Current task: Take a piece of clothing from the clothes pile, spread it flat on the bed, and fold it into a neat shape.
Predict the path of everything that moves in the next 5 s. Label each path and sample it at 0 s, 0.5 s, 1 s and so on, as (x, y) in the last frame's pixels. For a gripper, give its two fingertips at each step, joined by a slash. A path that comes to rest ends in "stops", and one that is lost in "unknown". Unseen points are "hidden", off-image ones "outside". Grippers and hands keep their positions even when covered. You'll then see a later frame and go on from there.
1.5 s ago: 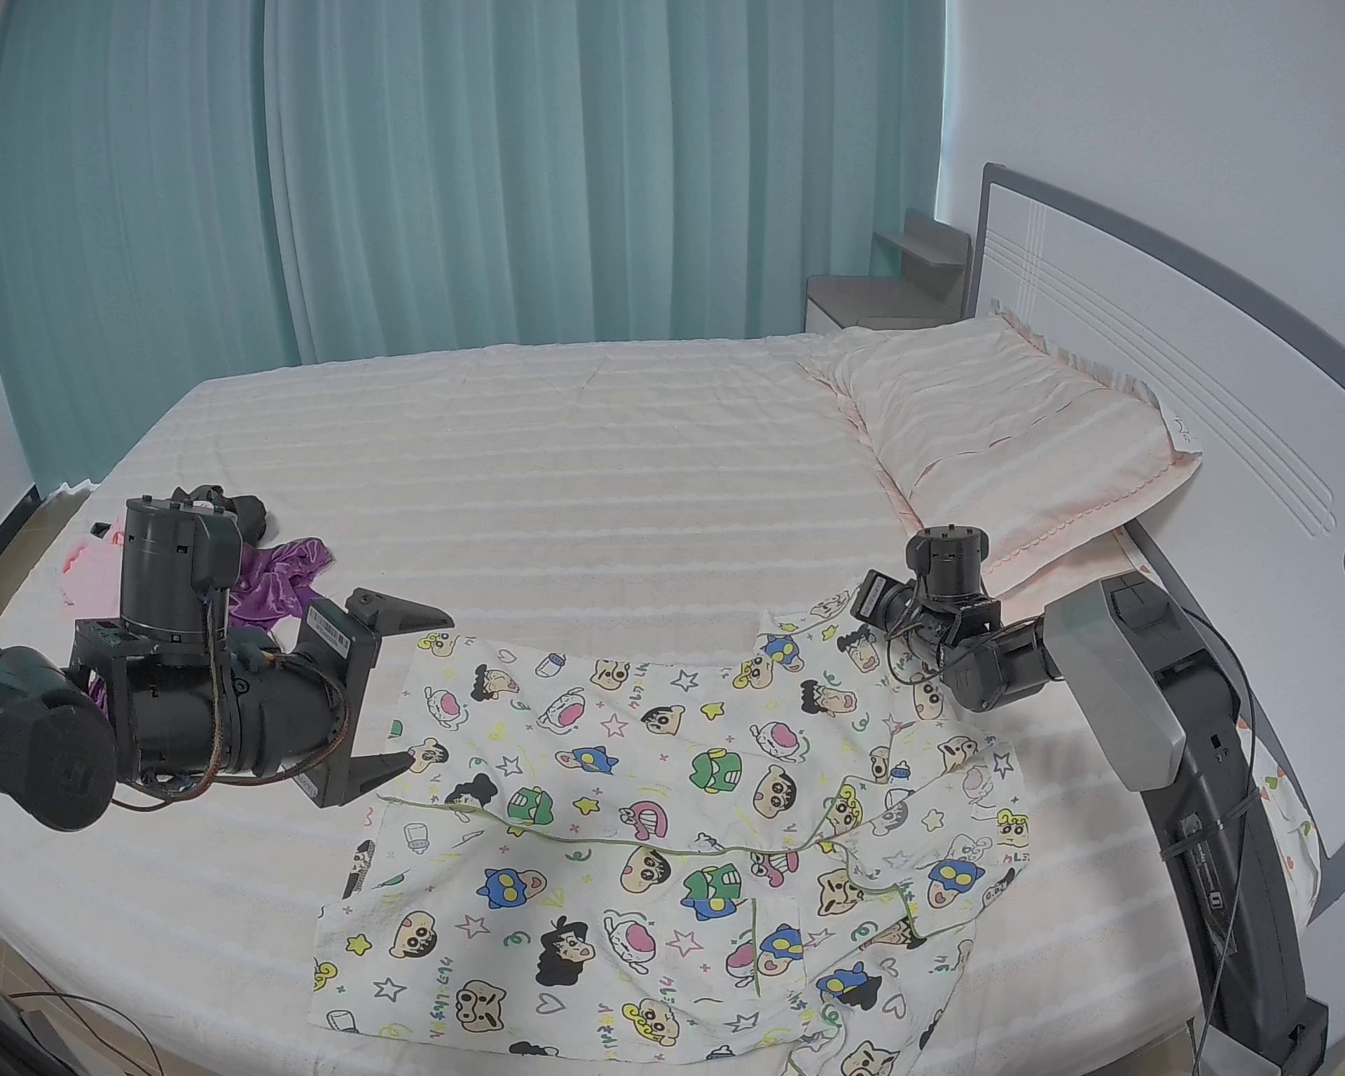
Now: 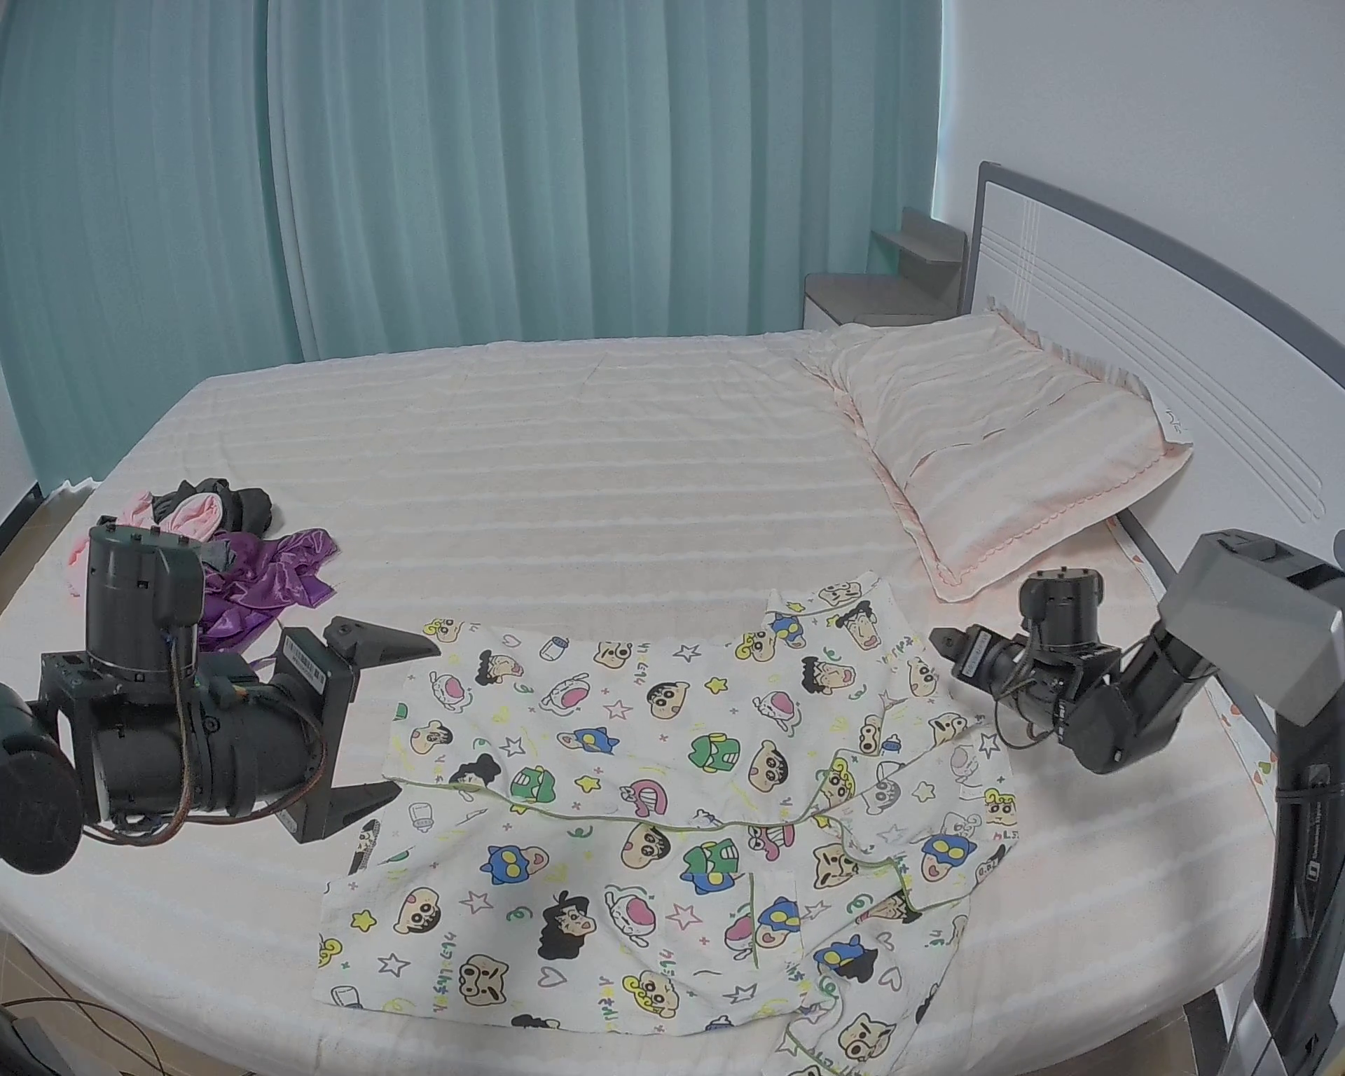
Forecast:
white cartoon-print pajama shirt: (677, 822) (675, 788) (673, 755) (672, 742) stops
robot's left gripper: (397, 783)/(433, 652) (358, 873)/(394, 753) (324, 980)/(375, 896) (293, 914)/(327, 821) (285, 792)/(333, 710) (330, 793)/(385, 729) (369, 794)/(410, 753) (430, 823)/(433, 821) (476, 863)/(480, 861) (445, 898)/(536, 863) (439, 859)/(510, 779)
robot's right gripper: (940, 636)/(1009, 670) (988, 694)/(1051, 742) (933, 766)/(996, 813) (926, 791)/(989, 836) (921, 799)/(984, 842) stops

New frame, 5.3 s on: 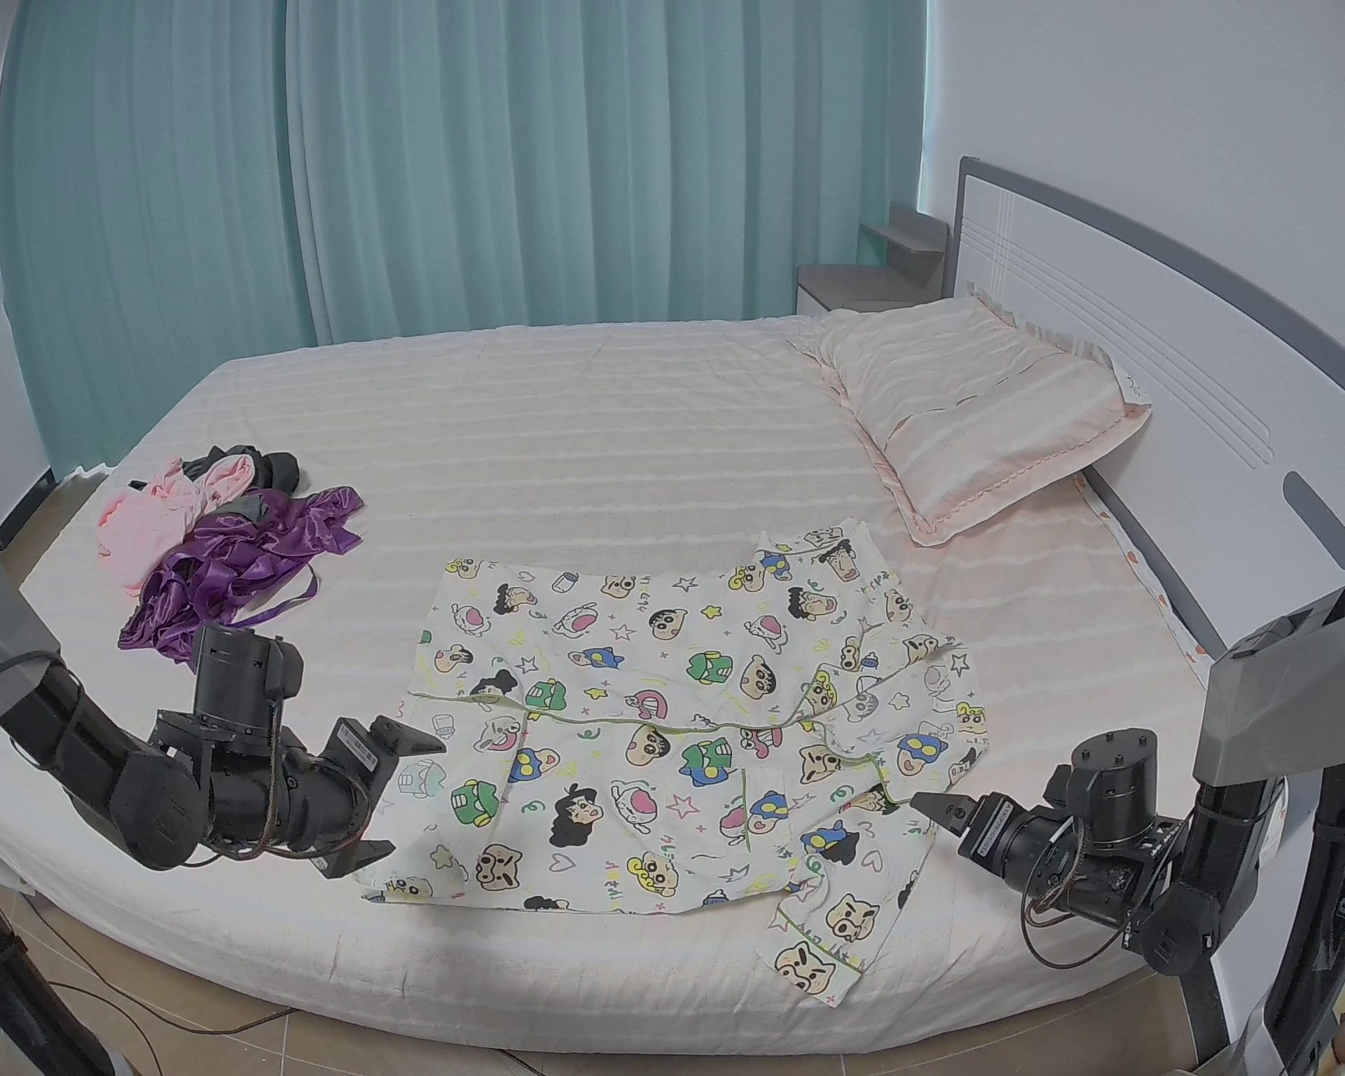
robot's left gripper: (393, 844)/(440, 750) (385, 826)/(418, 731) (408, 821)/(448, 733) (423, 817)/(468, 733) (430, 817)/(481, 738) (451, 778)/(463, 759) (442, 740)/(444, 736) (408, 695)/(410, 692) (389, 701)/(391, 697) (348, 730)/(399, 668) (331, 781)/(378, 711)

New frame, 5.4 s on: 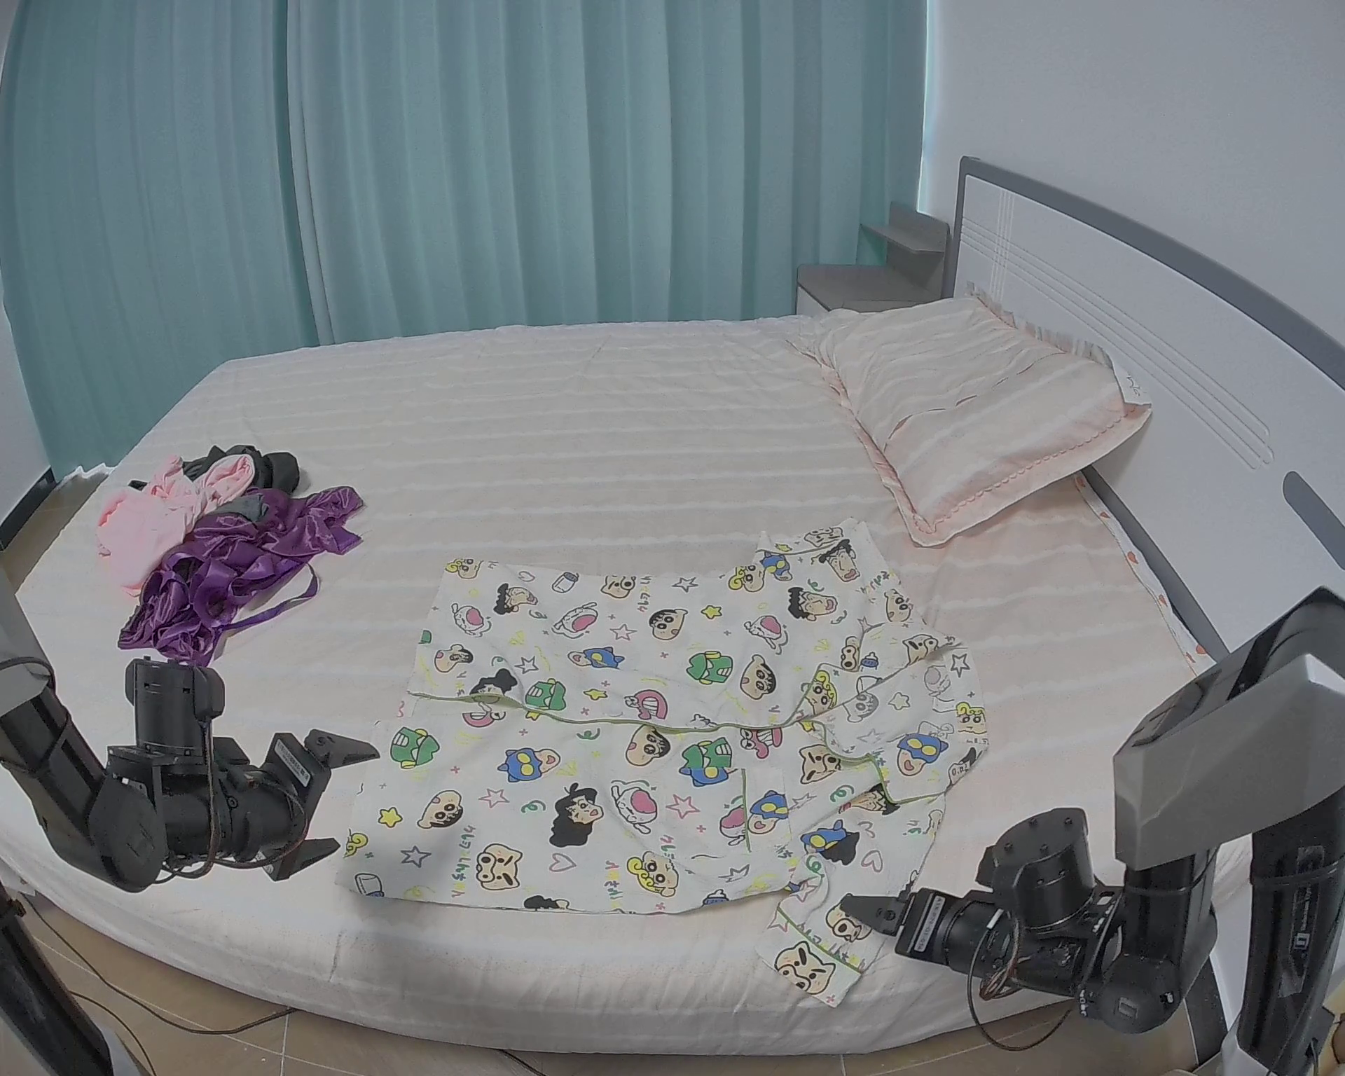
robot's right gripper: (850, 899)/(926, 922) (833, 897)/(912, 915) (905, 887)/(908, 887) (980, 835)/(983, 836) (925, 881)/(996, 887) (857, 910)/(933, 909) (907, 890)/(911, 890) (971, 798)/(974, 800) (965, 826)/(1010, 840) (928, 891)/(992, 894) (896, 927)/(964, 917)

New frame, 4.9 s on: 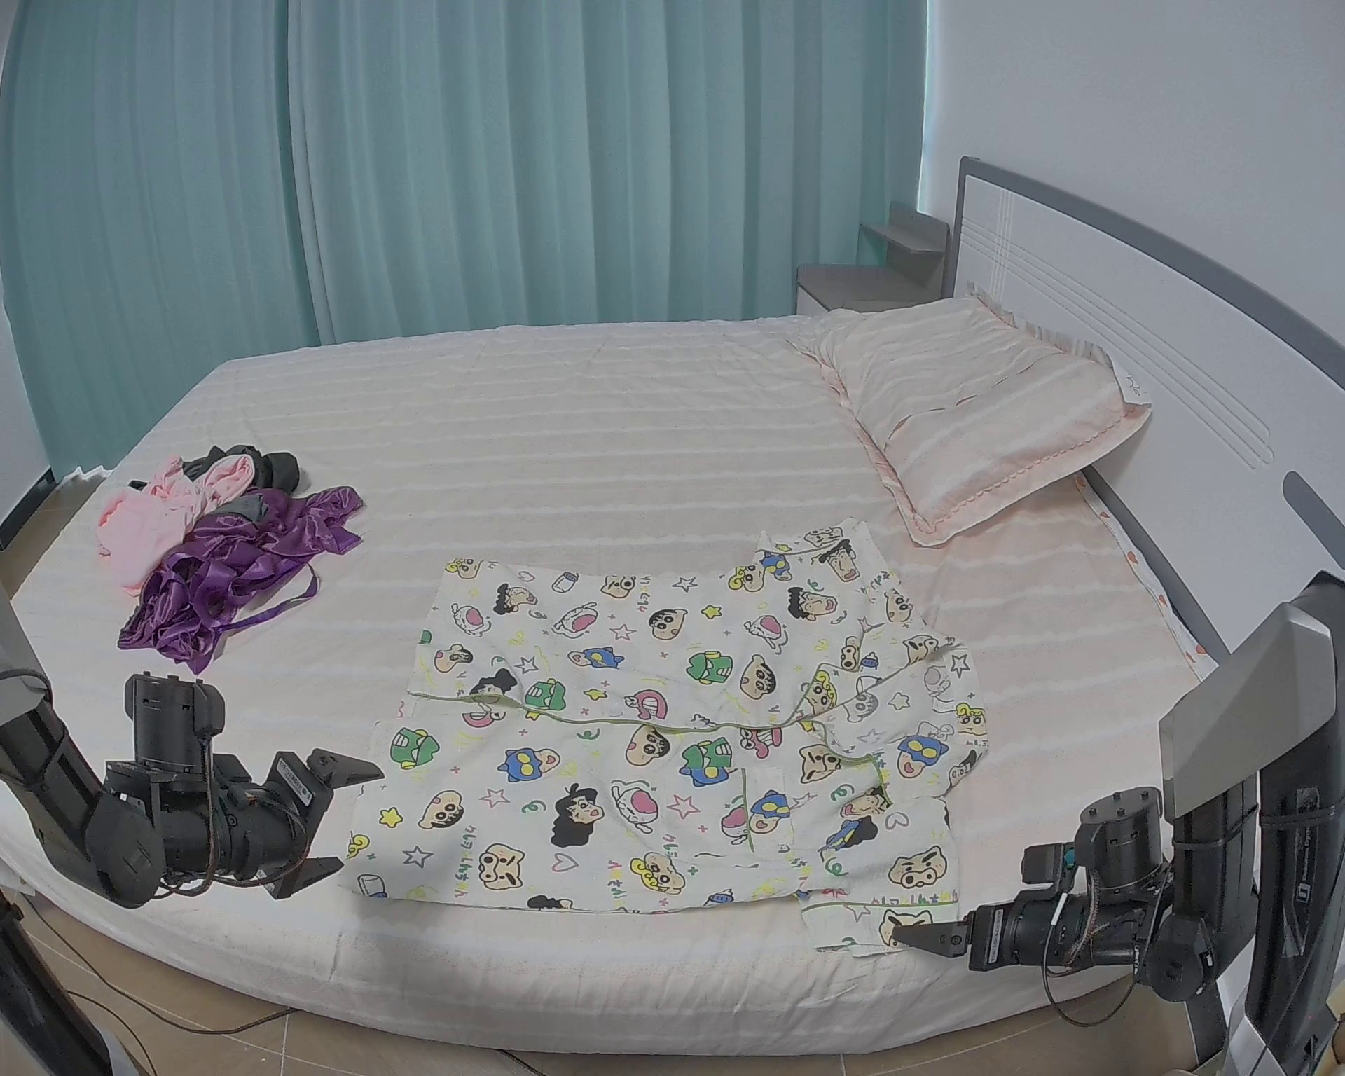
robot's left gripper: (340, 859)/(378, 774) (340, 858)/(379, 774) (347, 871)/(389, 788) (333, 914)/(381, 832) (303, 958)/(360, 889) (296, 913)/(349, 848) (328, 903)/(392, 847) (349, 901)/(416, 849) (373, 871)/(400, 850) (372, 873)/(375, 870) (349, 889)/(353, 887)
robot's right gripper: (899, 931)/(967, 921) (871, 924)/(938, 914) (912, 925)/(916, 924) (942, 928)/(945, 928) (955, 948)/(958, 947) (951, 946)/(954, 945) (946, 943)/(950, 942) (946, 936)/(949, 936) (946, 937)/(949, 936) (950, 960)/(953, 959) (960, 989)/(963, 987)

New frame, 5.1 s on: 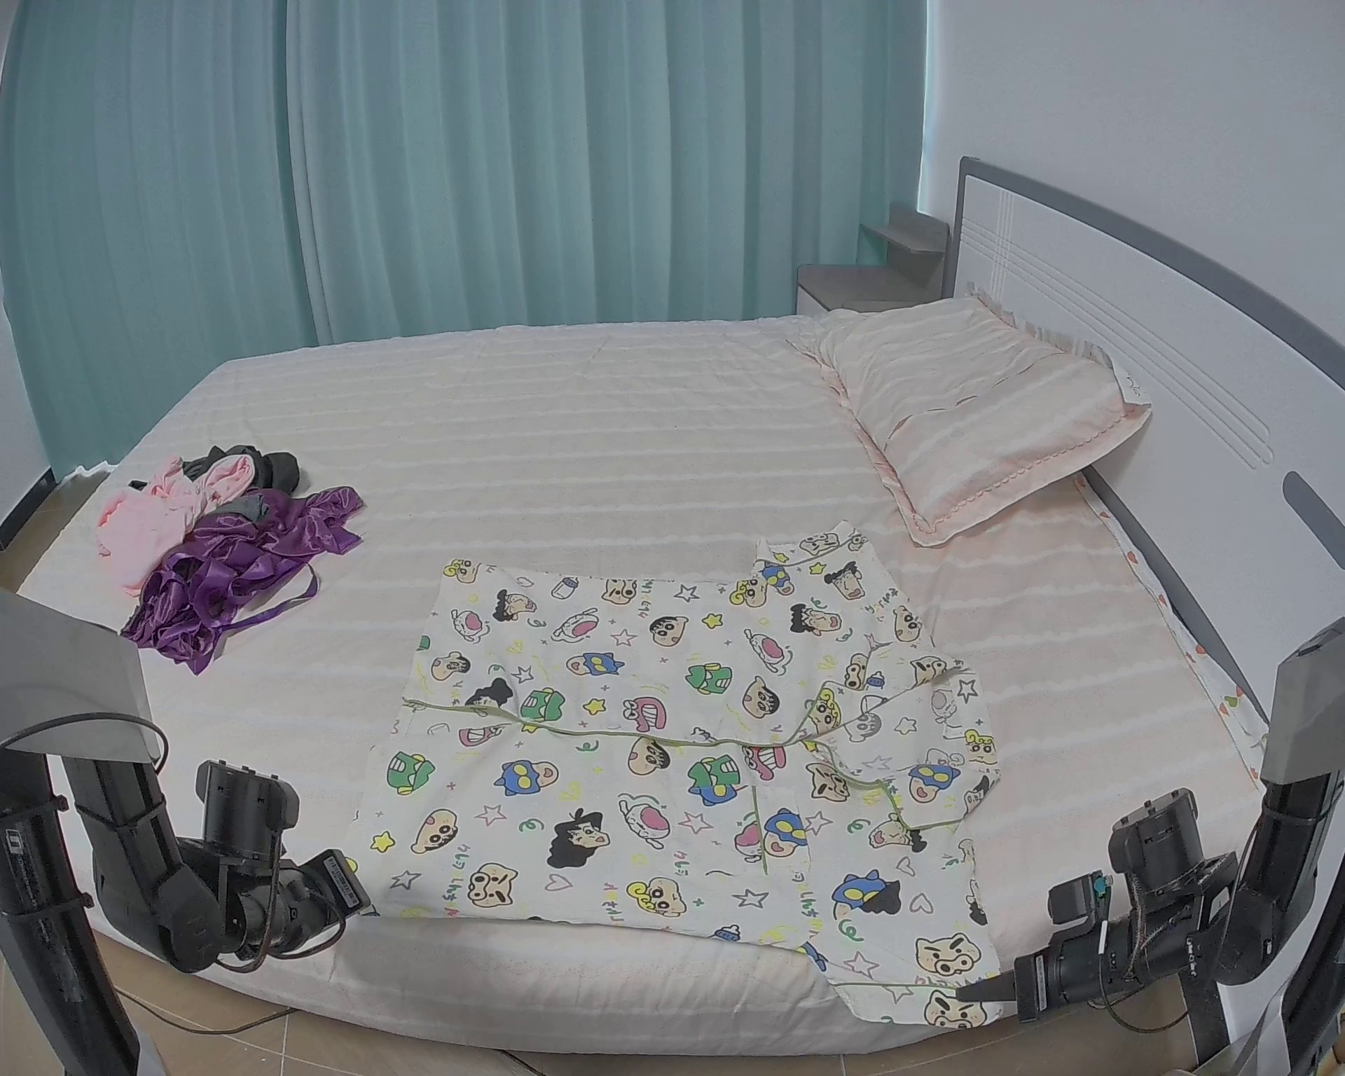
white cartoon-print pajama shirt: (685, 763) (683, 775) (681, 771) (678, 764) (675, 762) (679, 773) (679, 766) (680, 744) (681, 732) stops
robot's left gripper: (345, 897)/(349, 895) (337, 927)/(341, 925) (326, 897)/(330, 894) (318, 900)/(322, 897) (311, 888)/(315, 885) (313, 934)/(318, 932) (315, 903)/(319, 900) (317, 833)/(320, 829) (343, 792)/(346, 788) (366, 762)/(369, 759) (379, 756)/(382, 752)
robot's right gripper: (961, 993)/(964, 992) (967, 1012)/(971, 1010) (972, 973)/(975, 971) (975, 885)/(979, 884) (984, 874)/(987, 873) (1000, 939)/(1004, 939) (989, 877)/(992, 877) (965, 799)/(969, 799) (952, 733)/(956, 733) (937, 703)/(941, 705) (936, 692)/(939, 694)

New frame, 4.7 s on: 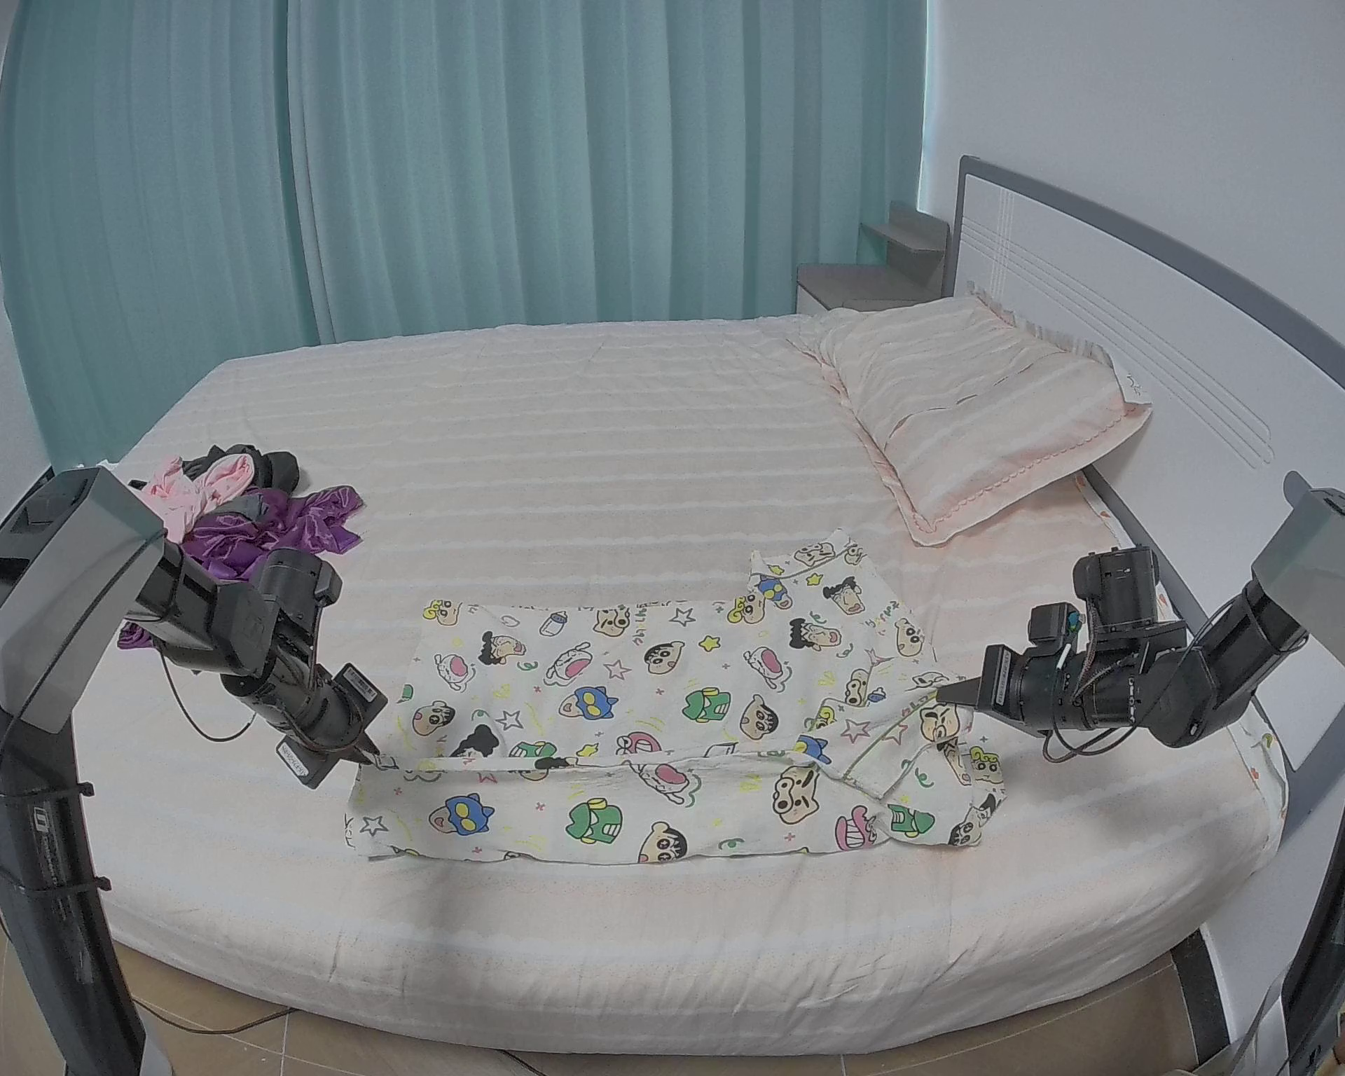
robot's left gripper: (371, 758)/(375, 755) (381, 754)/(384, 750) (351, 795)/(408, 725) (337, 802)/(376, 695) (316, 810)/(342, 692) (320, 816)/(345, 699) (322, 817)/(348, 703) (322, 819)/(348, 704) (323, 826)/(349, 712) stops
robot's right gripper: (940, 695)/(943, 697) (933, 693)/(937, 695) (922, 673)/(980, 719) (911, 670)/(963, 746) (879, 694)/(932, 764) (878, 703)/(933, 766) (895, 721)/(919, 747) (922, 732)/(924, 735) (930, 750)/(933, 753) (931, 787)/(934, 789) (880, 804)/(963, 855)

